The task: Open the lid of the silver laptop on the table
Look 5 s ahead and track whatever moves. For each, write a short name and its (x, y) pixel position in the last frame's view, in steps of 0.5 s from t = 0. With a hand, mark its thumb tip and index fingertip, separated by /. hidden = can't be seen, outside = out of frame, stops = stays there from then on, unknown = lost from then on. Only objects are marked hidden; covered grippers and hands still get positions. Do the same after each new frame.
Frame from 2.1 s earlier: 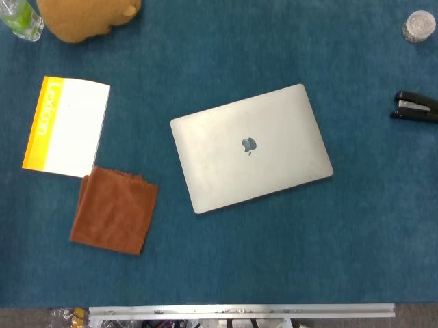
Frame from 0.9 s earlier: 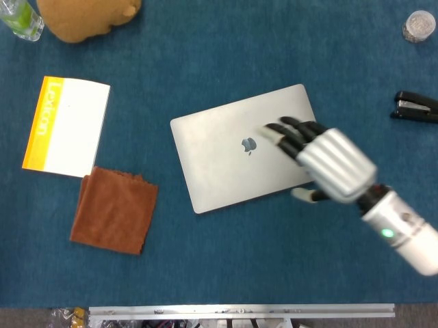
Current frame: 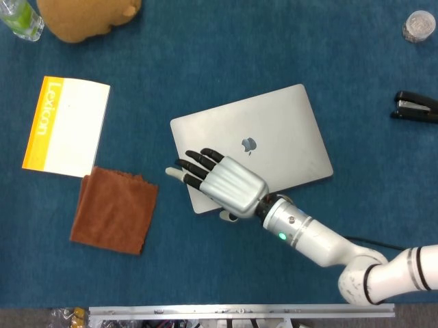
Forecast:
silver laptop: (251, 148) (251, 148) (251, 147) (250, 143) (250, 136) (250, 132) stops
right robot hand: (222, 214)/(168, 171) (217, 216)/(162, 176) (212, 211)/(159, 171) (207, 203)/(156, 159) (205, 192)/(156, 144) (214, 181)/(165, 133) (241, 174)/(191, 122) (257, 179)/(211, 127) (280, 174)/(238, 121) (314, 155)/(278, 99) (329, 145)/(296, 87)

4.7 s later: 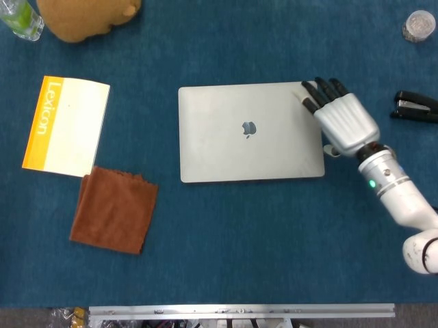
silver laptop: (250, 132) (250, 132) (250, 132) (250, 132) (248, 132) (238, 132) (224, 131) stops
right robot hand: (326, 148)/(293, 91) (331, 142)/(299, 85) (334, 139)/(302, 82) (331, 140)/(298, 84) (323, 142)/(289, 88) (313, 142)/(277, 89) (299, 142)/(261, 88) (293, 147)/(257, 91) (259, 168)/(221, 112) (230, 183)/(188, 129) (222, 185)/(177, 135)

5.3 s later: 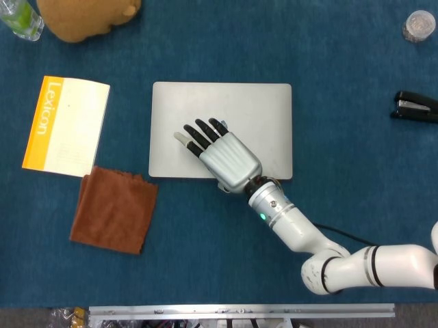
silver laptop: (221, 131) (221, 131) (219, 126) (218, 119) (218, 112) (219, 105) (219, 101) (219, 98) (220, 96) (220, 94) (220, 92)
left robot hand: outside outside outside outside (2, 187)/(12, 159) (21, 192)/(34, 163) (53, 198)/(72, 167) (85, 204)/(112, 169) (109, 201)/(141, 167) (133, 191)/(167, 160) (147, 180)/(181, 151)
right robot hand: (220, 184)/(176, 135) (220, 181)/(177, 131) (214, 175)/(174, 131) (212, 166)/(174, 126) (212, 152)/(173, 113) (211, 137)/(172, 99) (210, 128)/(172, 90) (210, 120)/(171, 82) (211, 115)/(173, 76) (212, 112)/(173, 73) (212, 111)/(174, 71)

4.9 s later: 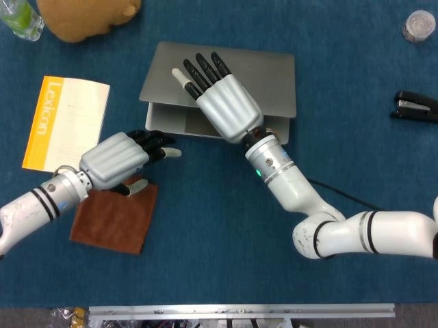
silver laptop: (220, 92) (220, 92) (220, 92) (220, 92) (220, 93) (220, 91) (221, 82) (223, 71) (224, 67) stops
left robot hand: (146, 182)/(179, 153) (154, 172)/(186, 143) (160, 165)/(190, 136) (161, 161)/(191, 132) (161, 163)/(190, 134) (160, 162)/(190, 134) (158, 162)/(188, 133) (158, 162)/(188, 133) (157, 161)/(187, 132) (149, 155)/(179, 126) (120, 135)/(146, 97)
right robot hand: (212, 111)/(174, 71) (212, 110)/(174, 70) (209, 110)/(171, 71) (211, 107)/(172, 67) (221, 89)/(183, 46) (236, 57)/(201, 13) (250, 29)/(218, 0) (263, 7)/(233, 0) (273, 0)/(248, 0) (274, 3)/(252, 0) (297, 20)/(288, 0)

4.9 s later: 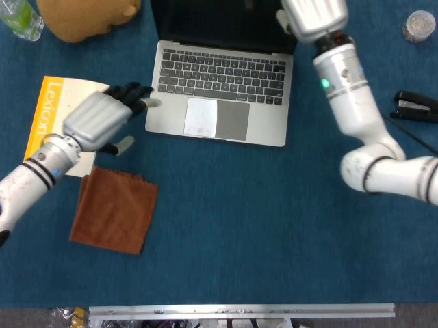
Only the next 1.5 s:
left robot hand: (131, 139)/(159, 103) (77, 119)/(94, 72) (17, 123)/(21, 70) outside
right robot hand: (280, 13)/(270, 0) (366, 47)/(359, 0) (424, 96)/(425, 25) outside

